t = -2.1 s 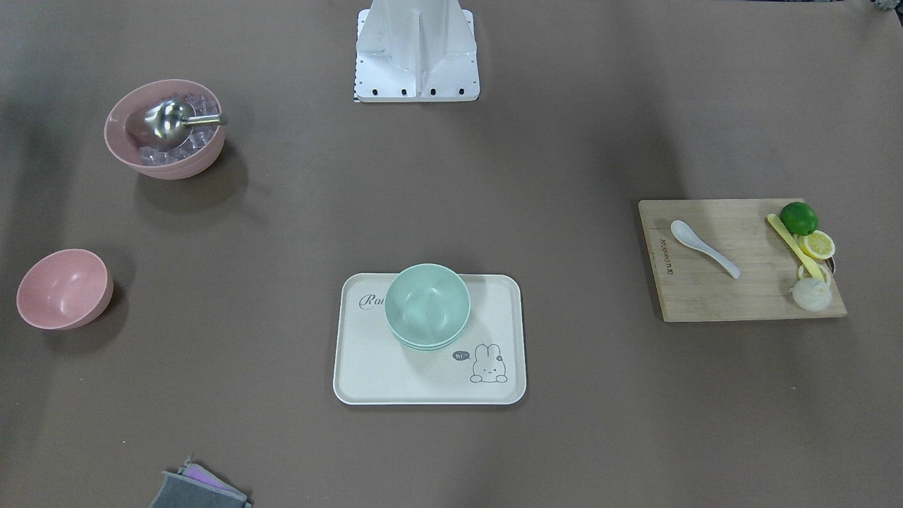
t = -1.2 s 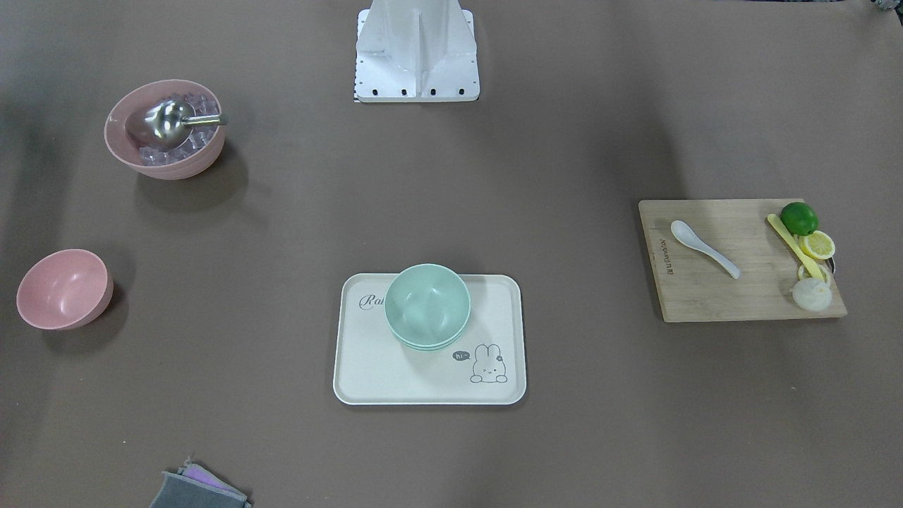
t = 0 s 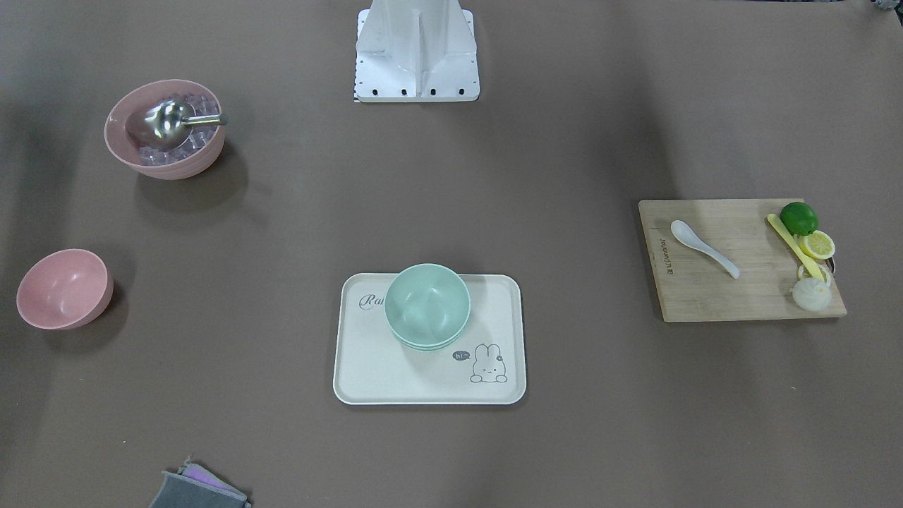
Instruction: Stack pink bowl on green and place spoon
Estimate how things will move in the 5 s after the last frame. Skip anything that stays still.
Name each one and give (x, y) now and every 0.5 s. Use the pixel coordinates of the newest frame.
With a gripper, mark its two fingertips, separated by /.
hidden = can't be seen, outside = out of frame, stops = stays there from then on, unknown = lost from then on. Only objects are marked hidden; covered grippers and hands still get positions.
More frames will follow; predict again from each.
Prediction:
small pink bowl: (65, 289) (65, 289) (65, 289) (65, 289) (65, 289) (93, 300) (145, 309) (236, 297) (328, 285) (404, 277) (417, 285)
robot's left gripper: outside outside/(877, 172) (859, 203)/(817, 202) (829, 212)/(786, 216) (824, 213)/(780, 217) (807, 217)/(763, 222) (768, 230)/(730, 239) (741, 244)/(713, 260) (723, 247)/(701, 260) stops
robot's right gripper: outside outside (23, 278)/outside (43, 307)/outside (41, 308)/(10, 313) (45, 307)/(42, 308) (110, 307)/(107, 307) (207, 297)/(204, 296) (316, 275)/(313, 274) (372, 268)/(369, 268) (385, 277)/(382, 277)

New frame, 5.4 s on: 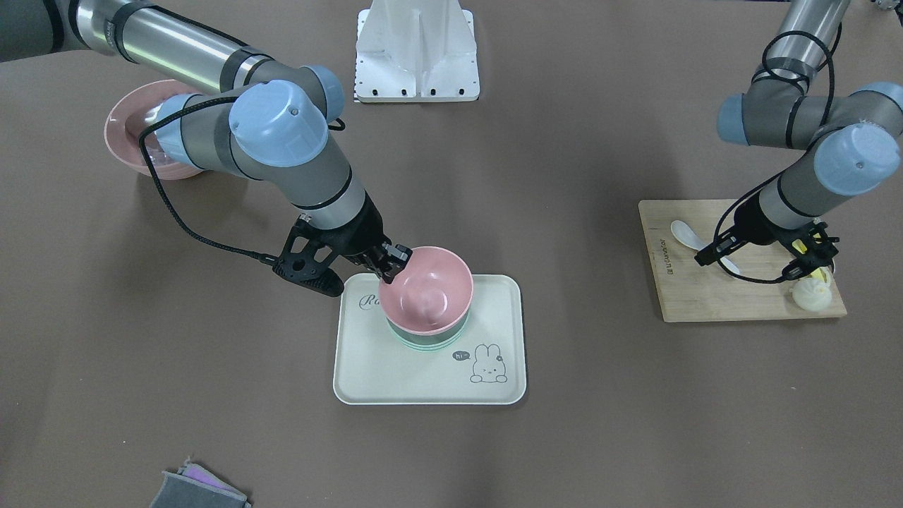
white ceramic spoon: (703, 247) (700, 247) (697, 248) (670, 251) (572, 259) (493, 274) (455, 300) (442, 311) stops
robot's left gripper: (720, 248)/(700, 261) (721, 252)/(702, 264) (709, 257)/(707, 259) (689, 260)/(687, 262) (595, 273)/(592, 274) (494, 288)/(491, 290) (459, 320)/(455, 322) (445, 316)/(440, 317) (520, 287)/(481, 301) (726, 245)/(676, 242) (888, 215)/(834, 202)
robot's right gripper: (390, 278)/(388, 277) (402, 281)/(383, 275) (405, 289)/(358, 274) (372, 292)/(322, 276) (199, 287)/(150, 279) (60, 279)/(6, 282) (9, 279)/outside (10, 273)/outside (13, 269)/outside (2, 268)/outside outside

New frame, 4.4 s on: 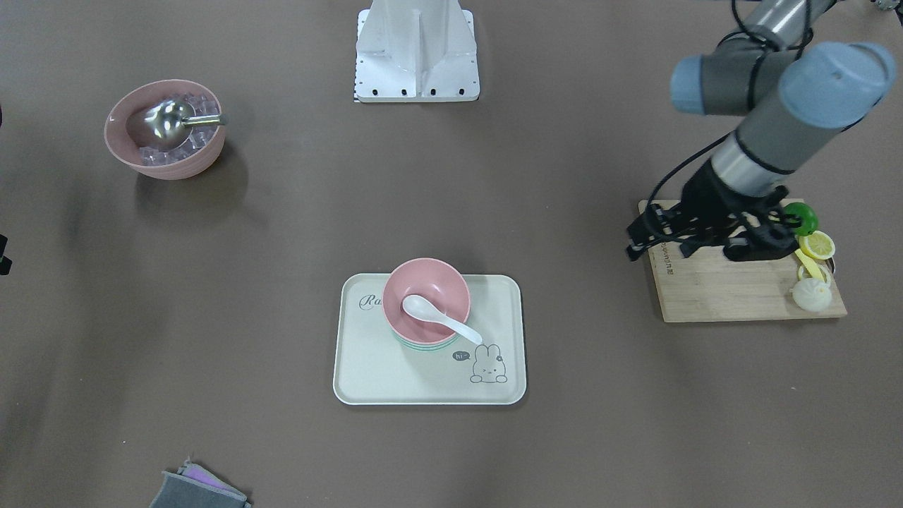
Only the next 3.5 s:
robot's left gripper: (680, 254)/(632, 256) (872, 219)/(817, 207) outside/(868, 185) outside/(873, 179) outside/(873, 179) outside/(876, 181) stops
robot's right gripper: (7, 269)/outside outside outside outside outside outside stops

